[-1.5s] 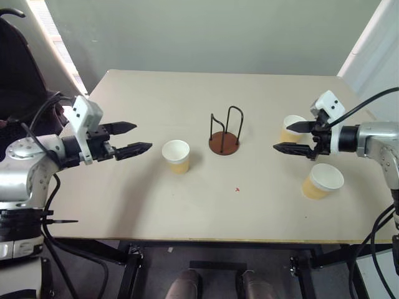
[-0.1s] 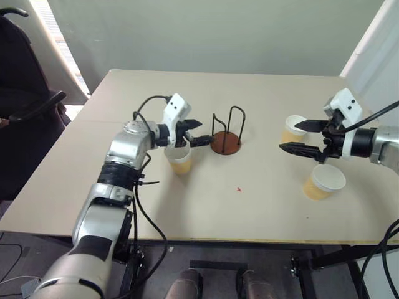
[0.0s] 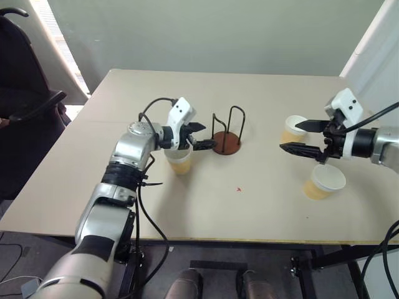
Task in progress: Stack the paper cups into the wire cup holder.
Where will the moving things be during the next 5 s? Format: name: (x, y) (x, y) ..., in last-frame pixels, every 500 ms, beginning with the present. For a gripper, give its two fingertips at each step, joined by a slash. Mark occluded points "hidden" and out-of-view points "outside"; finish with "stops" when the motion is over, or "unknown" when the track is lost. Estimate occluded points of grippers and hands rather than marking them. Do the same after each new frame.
wire cup holder with wooden base: (226, 133) (226, 133) (226, 133) (235, 135) (245, 149) (249, 176) (250, 181) stops
left gripper: (206, 128)/(218, 143) (217, 126)/(227, 140) (228, 125)/(236, 137) (236, 132)/(238, 134) (243, 145)/(245, 148) (246, 171)/(248, 174) (230, 169)/(230, 191) (208, 142)/(212, 167) (196, 124)/(202, 150) (188, 123)/(195, 149) (184, 122)/(191, 148)
right gripper: (294, 126)/(279, 145) (297, 126)/(282, 146) (299, 126)/(285, 147) (308, 119)/(296, 140) (313, 120)/(302, 143) (324, 122)/(314, 146) (319, 119)/(308, 143) (302, 118)/(292, 143) (291, 120)/(284, 142) (291, 125)/(287, 142) (289, 130)/(287, 136)

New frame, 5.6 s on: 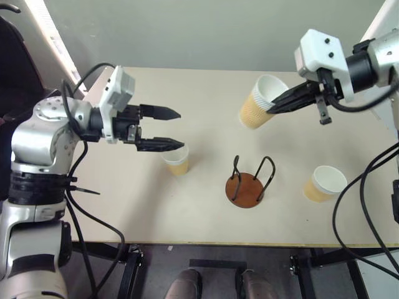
yellow paper cup: (262, 102) (261, 135) (253, 163) (249, 177) (249, 177) (249, 177) (249, 177) (249, 177) (250, 177) (253, 178) (256, 178)
yellow paper cup: (176, 156) (176, 156) (176, 156) (176, 156) (176, 156) (176, 156) (177, 156) (178, 154) (187, 143) (224, 135) (248, 135)
left gripper: (181, 116)/(185, 145) (187, 104)/(188, 135) (188, 106)/(190, 137) (185, 114)/(186, 144) (174, 142)/(173, 171) (174, 143)/(173, 172) (174, 146)/(173, 173) (178, 155)/(179, 168) (189, 153)/(192, 156) (223, 146)/(225, 151) (245, 148)/(247, 154)
right gripper: (269, 104)/(266, 112) (269, 139)/(266, 148) (257, 160)/(257, 171) (249, 141)/(254, 166) (255, 119)/(256, 144) (250, 119)/(251, 144) (247, 119)/(248, 144) (249, 121)/(250, 146) (259, 120)/(259, 145) (286, 123)/(283, 147) (309, 132)/(305, 157)

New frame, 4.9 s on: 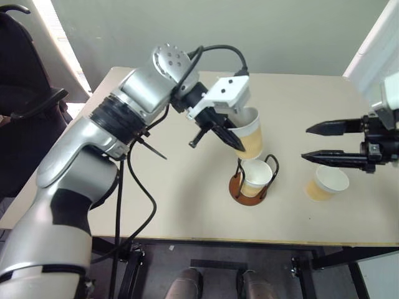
yellow paper cup: (246, 133) (258, 145) (262, 155) (260, 176) stops
yellow paper cup: (324, 181) (324, 181) (324, 181) (324, 181) (324, 181) (324, 181) (326, 177) (310, 157) (275, 142) (266, 158) (256, 173)
left gripper: (243, 145)/(245, 151) (254, 158)/(256, 163) (256, 166)/(258, 172) (284, 151)/(261, 178) (245, 116)/(234, 147) (206, 118)/(202, 147) (197, 121)/(195, 149) (198, 127)/(194, 156) (201, 129)/(195, 159) (202, 131)/(196, 161) (203, 132)/(197, 163)
right gripper: (305, 131)/(301, 155) (324, 135)/(319, 163) (325, 139)/(319, 168) (330, 136)/(320, 163) (331, 165)/(323, 187) (332, 178)/(326, 197) (323, 182)/(318, 192) (311, 164)/(305, 172) (283, 140)/(276, 156) (273, 133)/(272, 158) (262, 126)/(267, 160)

